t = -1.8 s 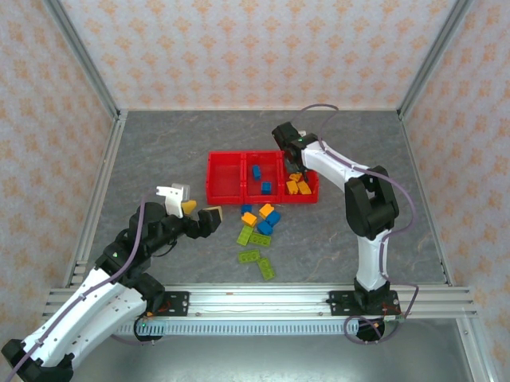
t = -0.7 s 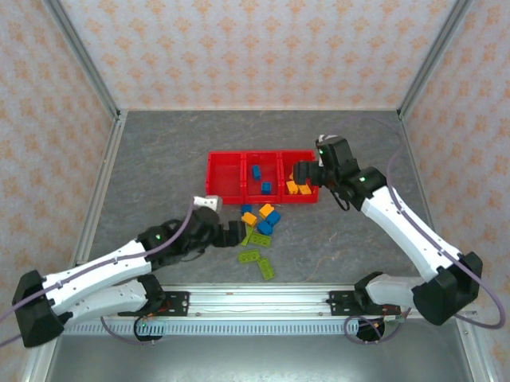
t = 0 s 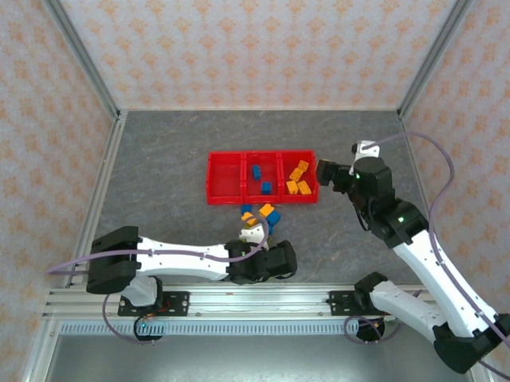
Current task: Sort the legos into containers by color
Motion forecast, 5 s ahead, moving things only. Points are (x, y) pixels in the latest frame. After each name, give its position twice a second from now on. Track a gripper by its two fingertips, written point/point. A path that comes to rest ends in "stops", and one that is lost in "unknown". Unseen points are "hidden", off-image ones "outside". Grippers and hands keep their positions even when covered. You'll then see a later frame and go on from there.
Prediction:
robot's left gripper: (265, 260)/(287, 250) (259, 266)/(282, 256) (255, 269)/(273, 260) (257, 271)/(271, 264) (259, 268)/(267, 265) (273, 237)/(281, 235) (224, 183)/(232, 180) (217, 170)/(224, 168) (222, 171)/(230, 171) (218, 166)/(232, 165) (212, 177)/(240, 175)
robot's right gripper: (325, 161)/(357, 165) (329, 165)/(361, 168) (324, 168)/(354, 170) (321, 170)/(349, 171) (317, 172)/(343, 172) (318, 171)/(345, 171) (317, 170)/(344, 171) (310, 173)/(337, 172) (305, 175)/(332, 174) stops

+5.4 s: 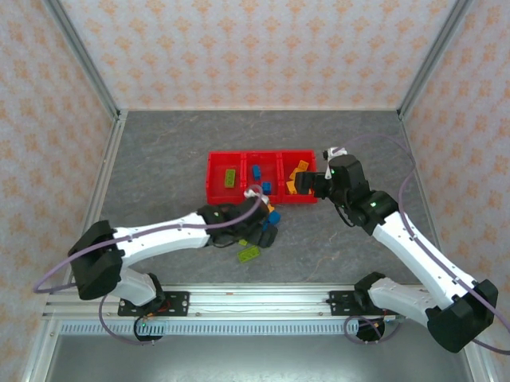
green lego brick: (249, 254) (249, 254) hidden hidden hidden hidden hidden hidden hidden (220, 188) hidden
robot's left gripper: (243, 219)/(269, 231) (242, 240)/(264, 255) (236, 248)/(255, 260) (235, 251)/(252, 262) (245, 250)/(253, 256) (244, 227)/(252, 231) (217, 185)/(226, 185) (219, 176)/(226, 175) (220, 176)/(229, 175) (211, 174)/(228, 170) (221, 174)/(245, 171)

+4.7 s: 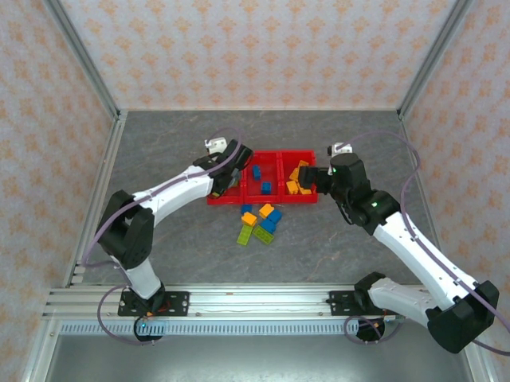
green lego brick: (245, 235) (245, 235) hidden (245, 235) (244, 236) (238, 228) (238, 210) (238, 192) (237, 174) (238, 176) hidden
robot's left gripper: (212, 170)/(229, 166) (220, 191)/(249, 189) (217, 225)/(245, 225) (233, 229)/(252, 233) (241, 228)/(251, 230) (235, 218)/(244, 219) (218, 176)/(226, 175) (226, 169)/(233, 169) (227, 162)/(239, 161) (225, 163)/(240, 161) (228, 189)/(256, 184)

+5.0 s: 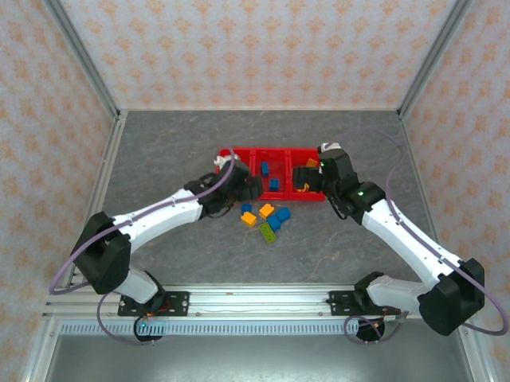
green lego brick: (267, 232) (267, 232) hidden hidden hidden hidden hidden hidden hidden hidden (230, 166)
robot's left gripper: (228, 188)/(256, 183) (255, 225)/(281, 220) (260, 231)/(279, 229) (259, 234)/(275, 232) (254, 230)/(263, 229) (241, 198)/(250, 196) (220, 169)/(228, 167) (223, 165)/(232, 164) (220, 162)/(235, 159) (220, 168)/(249, 165) (225, 209)/(250, 200)

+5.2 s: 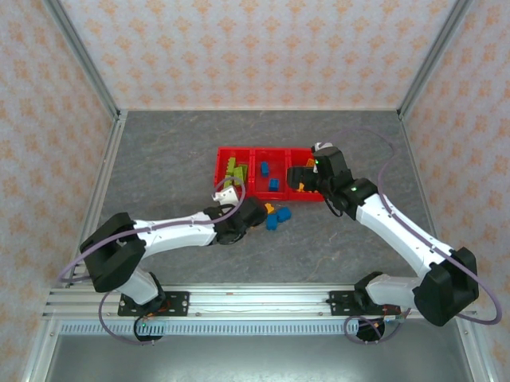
orange lego brick: (249, 219) hidden hidden hidden hidden hidden hidden hidden (297, 164) stops
robot's left gripper: (234, 218)/(255, 207) (243, 221)/(257, 212) (243, 223)/(254, 215) (244, 217)/(252, 213) (241, 204)/(250, 202) (274, 154)/(283, 153) (295, 156)/(302, 157) (298, 154)/(311, 155) (274, 159)/(302, 163) (277, 183)/(303, 196) (277, 201)/(294, 215)
robot's right gripper: (293, 173)/(322, 173) (293, 173)/(322, 172) (293, 172)/(322, 172) (293, 172)/(322, 172) (294, 171)/(323, 172) (325, 150)/(355, 158) (341, 148)/(372, 160) (342, 150)/(374, 161) (340, 151)/(371, 162) (329, 150)/(360, 160) (329, 148)/(359, 158)

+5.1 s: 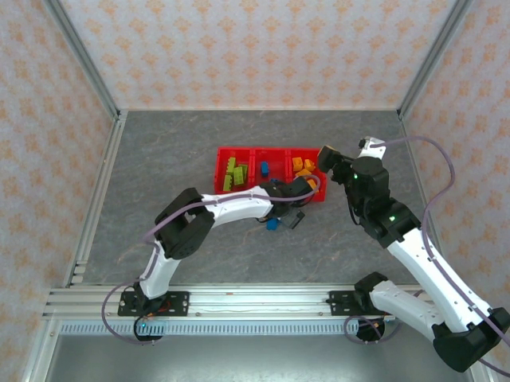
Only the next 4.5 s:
robot's left gripper: (277, 202)/(293, 216) (280, 208)/(287, 215) (276, 196)/(283, 200) (260, 152)/(268, 151) (270, 160)/(278, 159) (260, 157)/(285, 155) (249, 156)/(278, 153) (251, 206)/(277, 194) (268, 226)/(284, 217) (266, 228)/(277, 222)

